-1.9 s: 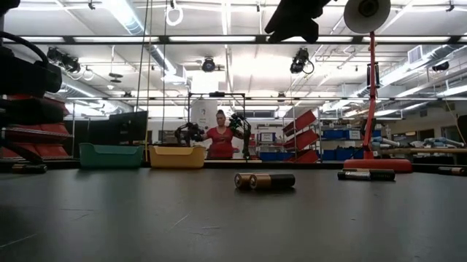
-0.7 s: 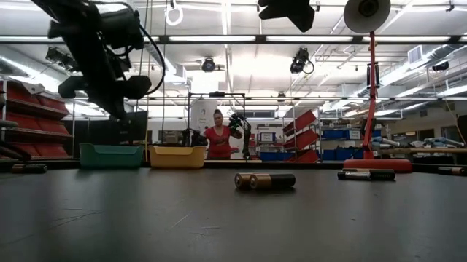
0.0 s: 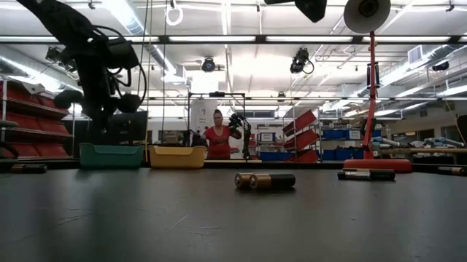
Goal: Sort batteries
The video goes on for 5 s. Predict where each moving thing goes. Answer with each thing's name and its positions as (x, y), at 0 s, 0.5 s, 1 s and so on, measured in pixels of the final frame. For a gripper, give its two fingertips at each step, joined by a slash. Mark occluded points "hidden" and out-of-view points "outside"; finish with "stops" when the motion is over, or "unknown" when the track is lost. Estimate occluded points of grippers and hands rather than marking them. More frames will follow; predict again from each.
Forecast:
left gripper: (99, 133)/(107, 132) (85, 123)/(92, 122) (70, 112)/(76, 111) (38, 106)/(44, 103) outside outside outside outside outside outside outside
right gripper: (265, 2)/(264, 0) (262, 14)/(261, 9) (260, 25)/(258, 18) (258, 34)/(256, 25) (256, 33)/(255, 23) stops

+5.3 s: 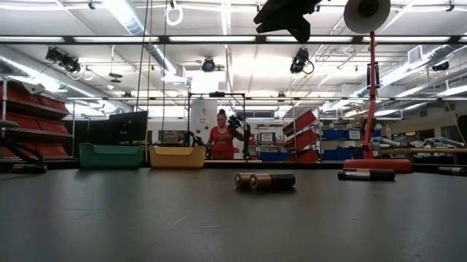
thin black and silver battery: (354, 175) (354, 175) (354, 175) (354, 175) (354, 175) (354, 175) (354, 175) (354, 175) (358, 176) (377, 179) (396, 183)
black and copper battery: (376, 175) (376, 175) (376, 175) (376, 175) (376, 175) (376, 175) (376, 175) (376, 175) (378, 175) (389, 176) (394, 177)
black and copper battery: (360, 174) (360, 174) (360, 174) (360, 174) (360, 174) (360, 174) (360, 174) (360, 174) (362, 174) (367, 174) (370, 175)
left gripper: outside outside (103, 151)/(112, 148) (102, 148)/(113, 146) (101, 145)/(114, 144) (115, 140)/(131, 137) (142, 132)/(159, 126) (171, 118)/(180, 111) stops
right gripper: (256, 31)/(253, 20) (256, 30)/(253, 20) (254, 27)/(252, 16) (262, 24)/(259, 13) (270, 21)/(266, 9) (303, 53)/(299, 45) (345, 108)/(342, 104) (353, 152)/(349, 148) (345, 156)/(338, 151) (344, 153)/(337, 149) (367, 162)/(360, 158)

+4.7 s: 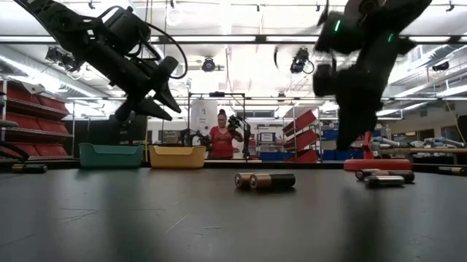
thin black and silver battery: (385, 180) (404, 184) (424, 188) (423, 181) (336, 128) (274, 88) (225, 56) (223, 55) (222, 54) (196, 78) (122, 122)
left gripper: (171, 120)/(181, 112) (170, 122)/(179, 115) (169, 125)/(178, 118) (172, 121)/(180, 114) (192, 94)/(196, 81) (199, 70)/(203, 55) (206, 52)/(210, 36) (213, 53)/(216, 42) (219, 54)/(222, 48) (194, 79)/(198, 76) (118, 120)/(125, 120)
right gripper: (343, 152)/(337, 148) (383, 169)/(375, 165) (422, 186)/(414, 181) (435, 188)/(427, 183) (341, 132)/(337, 127) (278, 93)/(274, 87) (228, 61)/(224, 55) (228, 59)/(225, 53) (229, 57)/(225, 50) (234, 66)/(229, 58) (234, 69)/(230, 61)

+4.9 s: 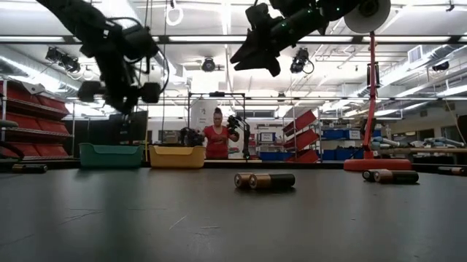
thin black and silver battery: (125, 119) (106, 132) hidden hidden hidden hidden hidden hidden hidden hidden hidden
left gripper: (123, 117)/(129, 116) (102, 134)/(110, 133) (95, 140)/(110, 139) (147, 117)/(160, 111) (181, 95)/(190, 86) (202, 79)/(207, 68) (202, 78)/(207, 68) stops
right gripper: (234, 69)/(230, 61) (234, 68)/(229, 60) (238, 72)/(234, 64) (345, 124)/(340, 120) (414, 150)/(407, 148) (455, 164)/(447, 162) (453, 166)/(445, 164) (451, 161)/(442, 160) (448, 155)/(440, 156) (448, 152)/(439, 153) (453, 156)/(444, 156)

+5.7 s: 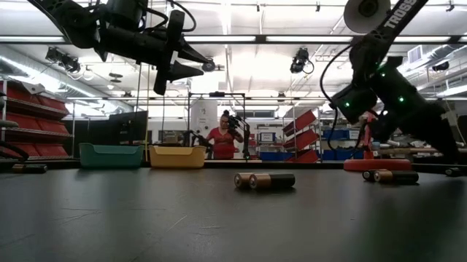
black and copper battery: (458, 172) (458, 172) (459, 172) (449, 170) (431, 168) (330, 126) (251, 69) (219, 39) (214, 35) (215, 36) (218, 38)
left gripper: (204, 74)/(209, 63) (204, 74)/(209, 63) (204, 74)/(209, 63) (204, 74)/(209, 63) (204, 74)/(209, 63) (203, 78)/(208, 67) (209, 67)/(212, 57) (210, 59)/(215, 50) (211, 49)/(216, 39) (216, 43)/(218, 34) (217, 41)/(220, 36)
right gripper: (460, 162)/(452, 160) (462, 167)/(452, 165) (463, 171)/(453, 170) (453, 172)/(443, 171) (436, 170)/(426, 169) (334, 130)/(328, 127) (253, 71)/(249, 65) (220, 41)/(216, 33) (216, 38)/(212, 30) (217, 39)/(212, 29) (221, 39)/(212, 27)

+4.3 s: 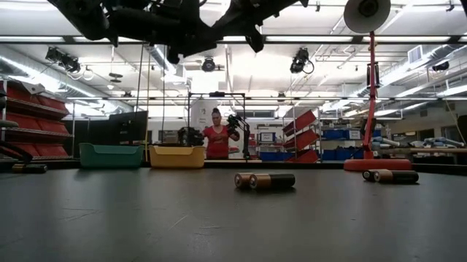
black and copper battery: (377, 175) (377, 175) (377, 175) (377, 175) (377, 175) (377, 175) (377, 175) (377, 175) (370, 170) (350, 154) (255, 48)
black and copper battery: (214, 35) (217, 37) (207, 63) (180, 110) (178, 137) hidden hidden hidden hidden hidden hidden
left gripper: (215, 44)/(217, 33) (217, 42)/(219, 35) (206, 68)/(209, 62) (177, 114)/(182, 110) (178, 140)/(187, 136) (196, 111)/(204, 105) (207, 82)/(212, 74) (206, 77)/(211, 68) (205, 78)/(209, 70) (203, 80)/(209, 71) (231, 15)/(236, 4)
right gripper: (216, 39)/(212, 30) (220, 39)/(212, 28) (246, 52)/(237, 40) (264, 65)/(258, 57) (255, 63)/(250, 54) (295, 93)/(291, 85) (353, 135)/(342, 130) (388, 167)/(370, 163) (385, 175)/(370, 170) (358, 159)/(352, 154) (263, 56)/(259, 49)

